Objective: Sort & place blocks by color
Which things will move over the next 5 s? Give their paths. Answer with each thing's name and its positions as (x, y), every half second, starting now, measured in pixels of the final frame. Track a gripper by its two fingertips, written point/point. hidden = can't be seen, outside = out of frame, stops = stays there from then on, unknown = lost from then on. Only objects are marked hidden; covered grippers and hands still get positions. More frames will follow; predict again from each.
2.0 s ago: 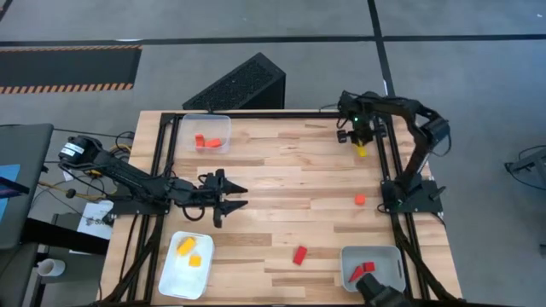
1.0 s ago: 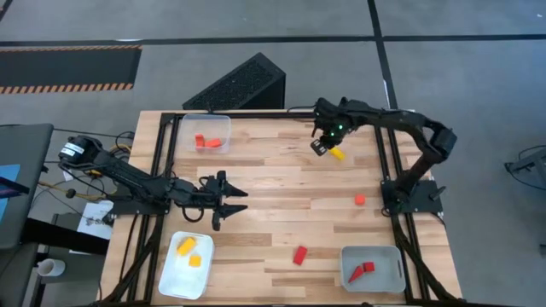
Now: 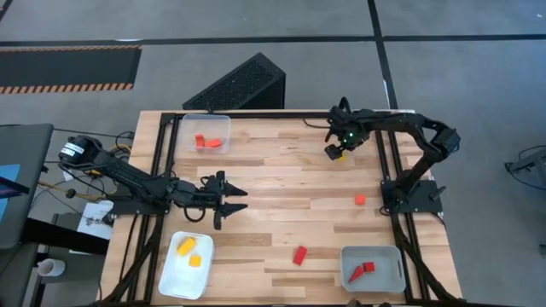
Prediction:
yellow rectangular block: (339, 153) (332, 149) (323, 149) (303, 155) (278, 167) (277, 172) (278, 173) (278, 173) (279, 179) (278, 186) (278, 188)
robot's left gripper: (248, 195)/(248, 205) (248, 190)/(248, 200) (247, 189)/(248, 199) (247, 189)/(248, 199) (247, 189)/(248, 197) (247, 186)/(248, 194) (247, 184)/(248, 192) (247, 179)/(249, 190) (264, 176)/(270, 189) (275, 172)/(279, 187) (277, 176)/(279, 189)
robot's right gripper: (335, 156)/(348, 149) (336, 160)/(345, 155) (337, 158)/(340, 156) (303, 161)/(306, 158) (279, 181)/(279, 177) (278, 182)/(279, 177) (279, 183)/(279, 179) (281, 181)/(282, 177) (280, 186)/(280, 181) (279, 196)/(279, 190) (279, 198)/(279, 192)

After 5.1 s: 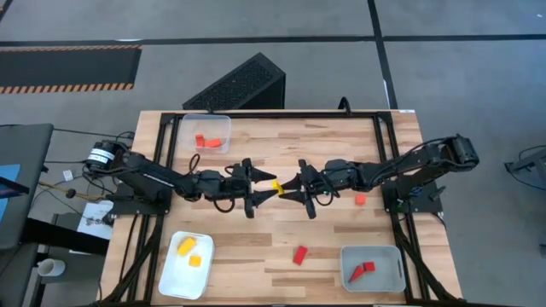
yellow rectangular block: (278, 188) (277, 186) (278, 188) (278, 191) (278, 191) (276, 186) (274, 187) (271, 191) (269, 195) (235, 216) (201, 239)
robot's left gripper: (277, 176)/(278, 189) (277, 176)/(278, 188) (275, 172)/(279, 188) (274, 173)/(278, 193) (276, 181)/(275, 203) (271, 170)/(276, 190) (277, 174)/(281, 195) (279, 187)/(280, 196) (279, 193)/(280, 197) (243, 206)/(244, 209) (202, 245)/(203, 248)
robot's right gripper: (279, 197)/(279, 192) (279, 196)/(278, 190) (280, 198)/(279, 192) (280, 200)/(279, 194) (280, 205)/(278, 199) (276, 192)/(276, 186) (273, 198)/(272, 192) (271, 201)/(271, 195) (274, 211)/(272, 201) (284, 211)/(281, 194) (285, 212)/(282, 195)

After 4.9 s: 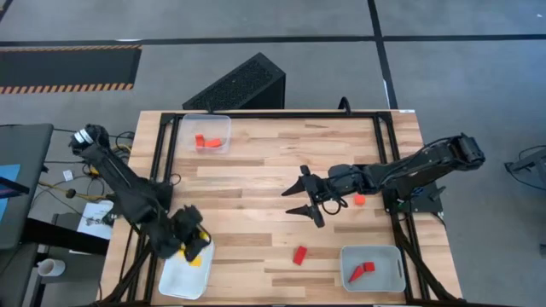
yellow rectangular block: (202, 237) (196, 247) (189, 256) stops
robot's left gripper: (208, 238)/(209, 241) (193, 252)/(196, 257) (197, 250)/(201, 258) (232, 214)/(232, 225) (248, 198)/(245, 209) (248, 187)/(245, 198) (249, 182)/(246, 193) (251, 169)/(250, 179) stops
robot's right gripper: (286, 212)/(282, 195) (285, 214)/(282, 197) (285, 215)/(282, 198) (285, 213)/(283, 197) (285, 208)/(285, 193) (286, 202)/(290, 189) (297, 212)/(302, 198) (339, 197)/(353, 190) (357, 198)/(372, 193) (351, 200)/(364, 197) (349, 200)/(355, 199)

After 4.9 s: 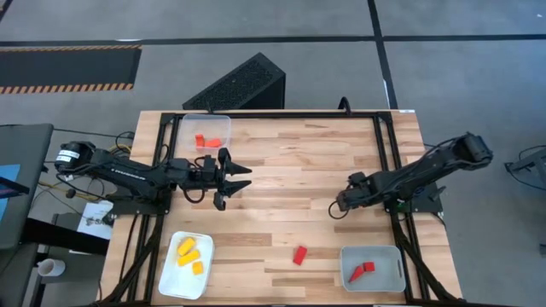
orange cube: hidden (299, 180) (287, 180) (283, 181) (284, 185) (285, 189) (284, 190) (285, 191) (284, 194) (277, 192) (260, 182)
robot's left gripper: (252, 171)/(251, 181) (250, 164)/(251, 174) (252, 170)/(253, 180) (251, 170)/(253, 188) (266, 175)/(269, 194) (280, 178)/(282, 197) (288, 182)/(290, 201) (288, 186)/(290, 199) (288, 191)/(289, 197) (285, 190)/(285, 196) (265, 176)/(266, 183)
robot's right gripper: (352, 201)/(357, 200) (302, 187)/(306, 185) (281, 181)/(282, 178) (280, 184)/(279, 181) (281, 186)/(280, 183) (282, 193)/(280, 190) (281, 194)/(280, 191) (281, 194)/(280, 191) (281, 194)/(279, 190) (283, 202)/(280, 195) (295, 214)/(289, 207)

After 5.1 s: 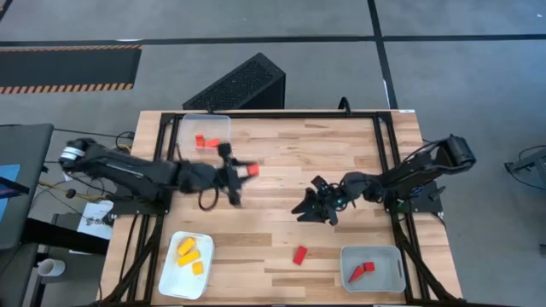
orange cube: (253, 170) (221, 132) (228, 140) (219, 138) (210, 136) (216, 134) stops
robot's left gripper: (257, 165)/(258, 172) (214, 124)/(218, 127) (234, 140)/(234, 145) (224, 138)/(226, 143) (210, 135)/(213, 138) (212, 127)/(220, 134) (226, 127)/(230, 136) (232, 150)/(234, 161) (237, 159)/(238, 170) stops
robot's right gripper: (297, 218)/(291, 211) (295, 220)/(292, 212) (295, 220)/(293, 212) (295, 220)/(293, 211) (294, 217)/(292, 208) (294, 217)/(292, 208) (292, 209)/(295, 201) (287, 226)/(290, 214) (296, 220)/(300, 207) (300, 236)/(302, 223) (305, 241)/(305, 227)

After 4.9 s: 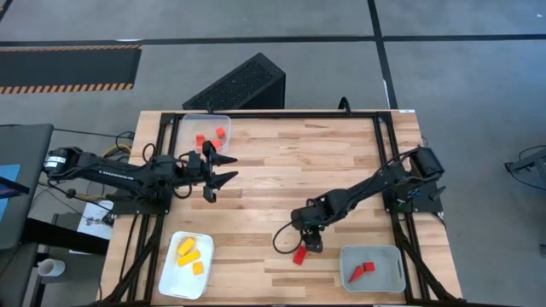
red rectangular block: (300, 255) (300, 255) (300, 255) (300, 255) hidden hidden hidden hidden hidden (323, 252) (333, 256)
robot's right gripper: (304, 241)/(305, 227) (307, 237)/(303, 223) (307, 233)/(301, 220) (304, 249)/(296, 236) (305, 246)/(298, 232) (308, 258)/(299, 244) (309, 259)/(301, 245) (306, 255)/(302, 248) (317, 258)/(315, 252) (335, 258)/(333, 249) (358, 271)/(358, 264)

